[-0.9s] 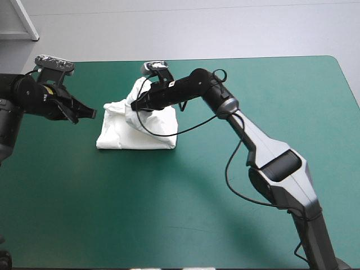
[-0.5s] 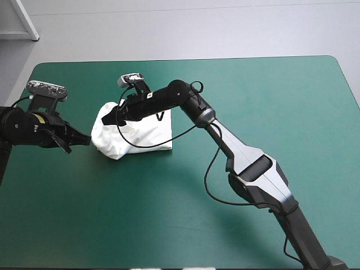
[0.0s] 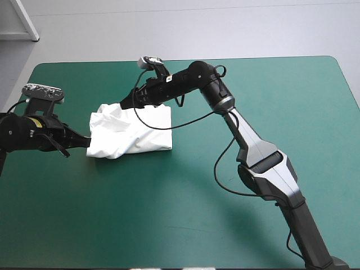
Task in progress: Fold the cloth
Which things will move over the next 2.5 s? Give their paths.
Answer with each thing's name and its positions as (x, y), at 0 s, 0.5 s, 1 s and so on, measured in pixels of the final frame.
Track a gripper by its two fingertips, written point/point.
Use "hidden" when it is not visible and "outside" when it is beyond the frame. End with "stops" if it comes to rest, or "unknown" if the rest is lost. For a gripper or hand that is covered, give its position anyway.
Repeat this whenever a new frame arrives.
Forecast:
white cloth: (128, 129) (128, 129) (128, 129) (130, 130) (169, 119) (239, 103)
right gripper: (120, 103)/(123, 109) (161, 97)/(164, 109) (154, 114)/(157, 127) (155, 124)/(160, 134) (192, 111)/(199, 118) (258, 94)/(265, 104)

